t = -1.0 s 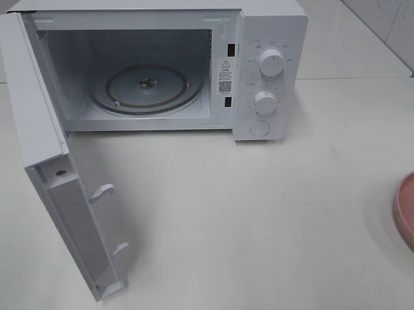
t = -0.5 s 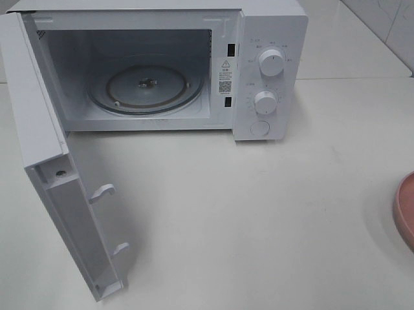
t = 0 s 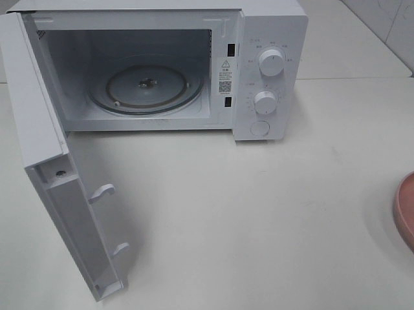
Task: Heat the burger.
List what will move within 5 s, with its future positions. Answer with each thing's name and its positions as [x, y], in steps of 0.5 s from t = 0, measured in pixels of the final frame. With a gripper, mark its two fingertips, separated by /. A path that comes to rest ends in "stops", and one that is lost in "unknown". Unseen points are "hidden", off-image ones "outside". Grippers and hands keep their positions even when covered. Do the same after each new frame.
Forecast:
white microwave door: [57, 152] [57, 152] [57, 152] [57, 152] [57, 152] [57, 152] [57, 152] [81, 141] [107, 123] [126, 101] [129, 86]
black gripper: outside outside outside outside outside outside outside outside [72, 102]/[84, 135] [100, 82]/[119, 106] [134, 83]/[155, 104]

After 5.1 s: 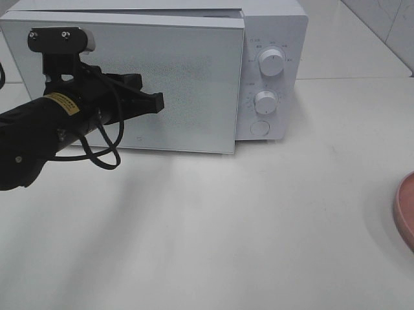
black gripper: [140, 81]/[162, 101] [159, 67]/[182, 85] [186, 61]/[209, 82] [174, 78]/[196, 96] [171, 119]/[184, 137] outside outside outside outside outside outside

